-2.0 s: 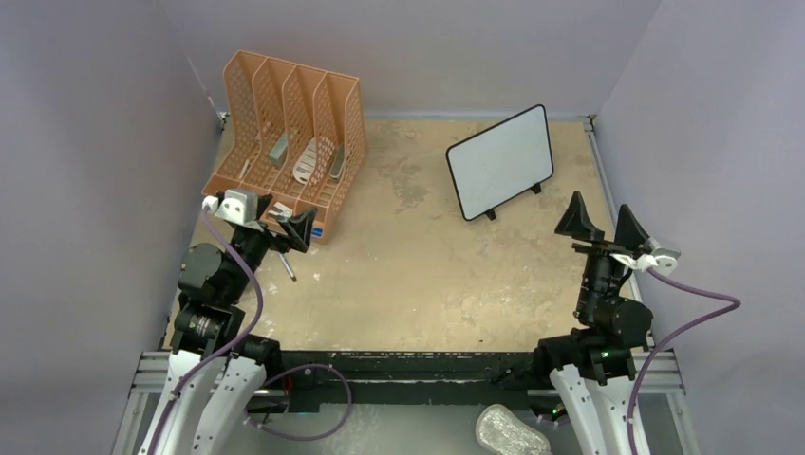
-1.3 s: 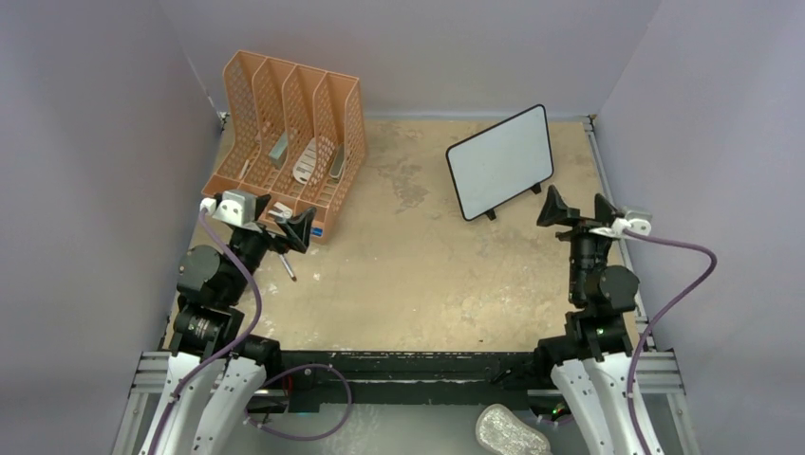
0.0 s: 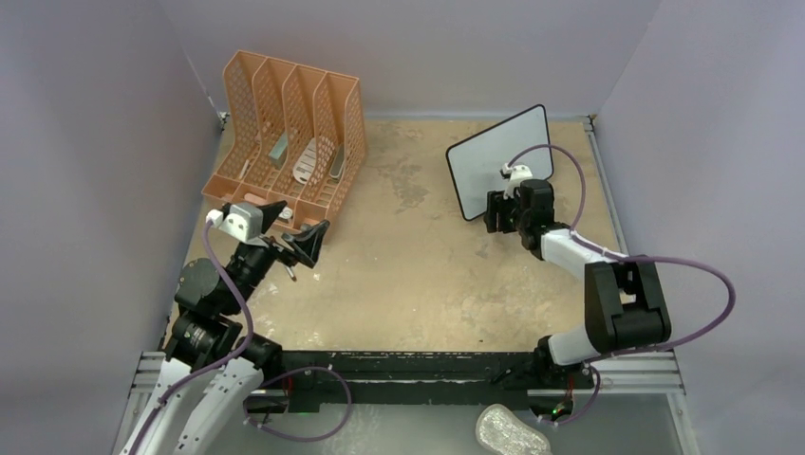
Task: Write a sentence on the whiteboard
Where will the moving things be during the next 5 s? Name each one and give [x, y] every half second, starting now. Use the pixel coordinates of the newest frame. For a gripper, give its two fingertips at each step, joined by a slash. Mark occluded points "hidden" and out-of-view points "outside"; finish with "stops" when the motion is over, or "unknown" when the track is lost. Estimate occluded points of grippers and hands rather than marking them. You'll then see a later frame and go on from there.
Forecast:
black-framed whiteboard: [501, 162] [501, 161] [502, 160] [485, 167] [458, 177] [443, 188] [431, 198] [422, 207] stops
robot's right gripper: [485, 216]/[505, 213] [487, 211]/[500, 207] [490, 209]/[493, 208] [471, 214]/[474, 213] [439, 228]/[442, 226] [409, 250]/[412, 249] [404, 259]/[407, 258] [397, 267]/[401, 265] [395, 269]/[398, 267] [390, 271]/[405, 264] [397, 257]/[423, 245]

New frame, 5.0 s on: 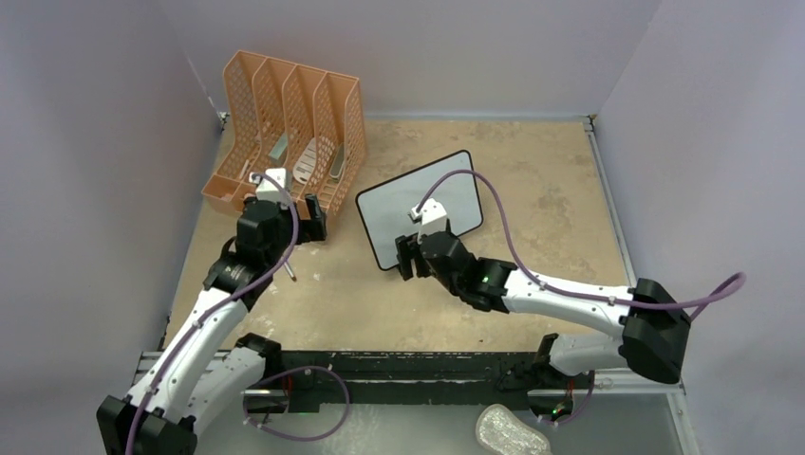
white marker: [286, 263] [286, 263] [286, 263] [288, 260] [290, 258] [292, 255] [308, 241] [320, 232] [328, 230] [335, 230] [339, 231]
robot's left gripper: [283, 215]/[323, 214] [259, 242]/[295, 225] [270, 255]/[287, 245] [275, 256]/[287, 250] [278, 256]/[280, 255] [283, 243]/[284, 241] [297, 227]/[298, 225] [311, 222]/[312, 220] [326, 223]/[327, 221] [331, 223]/[331, 221] [334, 224]/[334, 222]
robot's right gripper: [399, 254]/[425, 242] [422, 230]/[451, 219] [442, 215]/[472, 205] [446, 216]/[477, 206] [446, 214]/[481, 203] [428, 217]/[464, 198] [391, 232]/[423, 207] [347, 249]/[375, 221] [326, 244]/[350, 226] [330, 237]/[344, 227] [331, 235]/[339, 230]

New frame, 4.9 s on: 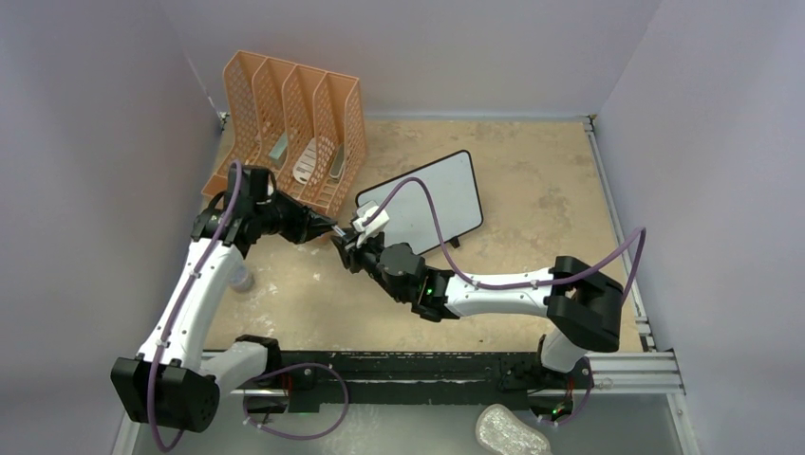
white marker: [338, 231] [341, 232] [368, 216] [387, 216] [391, 243] stops
red marker cap: hidden hidden hidden [370, 211] [373, 243] [371, 248] stops
robot's left gripper: [334, 224]/[334, 222] [335, 227]/[335, 225] [329, 230]/[337, 217] [330, 212]/[349, 216] [353, 217]/[361, 240] [366, 230]/[368, 259] [373, 243]/[373, 261] [376, 249]/[376, 259] stops
robot's right gripper: [331, 235]/[339, 230] [336, 231]/[339, 230] [354, 228]/[356, 226] [399, 218]/[400, 215] [400, 244]/[401, 242] [399, 248]/[400, 245] [398, 252]/[399, 249] [396, 249]/[396, 246] stops

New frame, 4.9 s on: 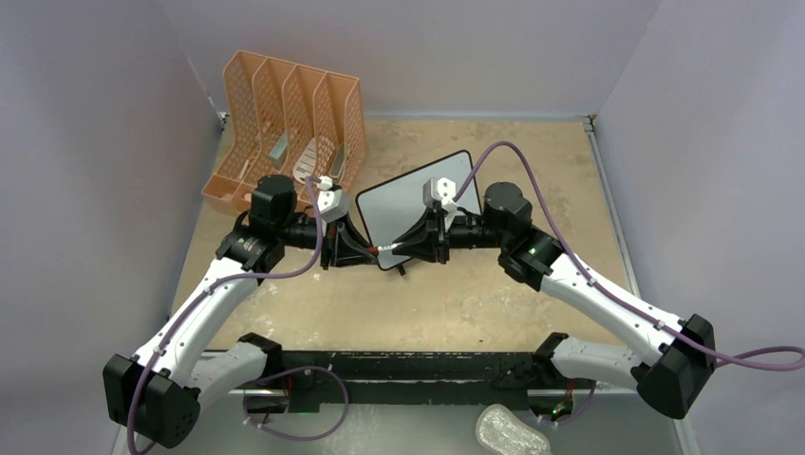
white marker: [391, 246] [393, 252] [411, 244] [438, 214] [470, 193] [484, 190] [483, 190] [478, 190] [473, 190] [460, 186] [447, 191]
red marker cap: [371, 250] [372, 254] [370, 250] [378, 258] [398, 275] hidden hidden hidden [413, 292] stops
robot's left gripper: [379, 254]/[378, 257] [378, 256]/[378, 260] [375, 253]/[375, 257] [381, 260]/[382, 264] [402, 286]/[404, 289] [421, 292]/[422, 295] [419, 290]/[424, 298] [414, 270]/[429, 288] [375, 216]/[402, 236] [335, 192]/[357, 200] [360, 194]/[366, 197]
robot's right gripper: [391, 249]/[391, 246] [395, 254]/[396, 251] [420, 247]/[420, 243] [447, 218]/[449, 215] [479, 200]/[482, 199] [488, 197]/[491, 196] [488, 197]/[491, 196] [485, 198]/[488, 197] [476, 198]/[479, 197] [463, 190]/[466, 189] [451, 195]/[454, 193]

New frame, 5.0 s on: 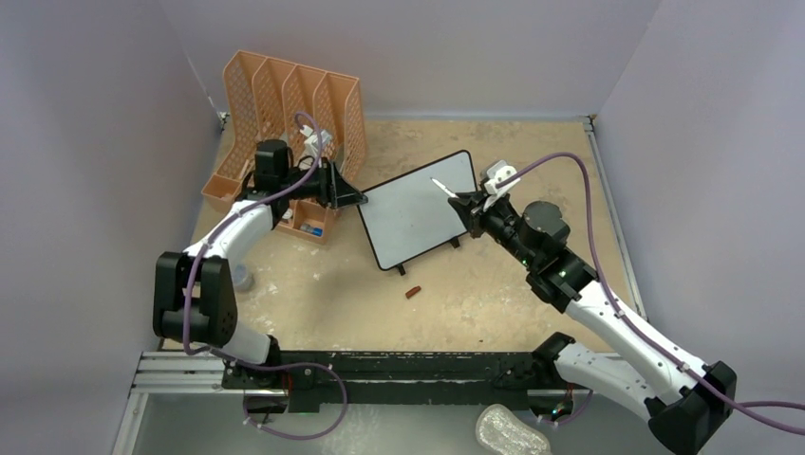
white marker: [447, 191] [435, 195] [420, 204] [406, 214] [393, 221] [384, 224] [377, 225] [376, 224] [376, 221] stops
robot's left gripper: [361, 194]/[367, 197] [363, 195]/[363, 196] [360, 198]/[361, 199] [354, 206]/[355, 206] stops
robot's right gripper: [450, 196]/[453, 194] [440, 200]/[443, 198] [432, 202]/[434, 199] [411, 214]/[413, 212] [398, 225]/[400, 222] [388, 227]/[390, 224] [380, 228]/[382, 226] [379, 228]/[381, 226] [378, 226]/[380, 223] stops

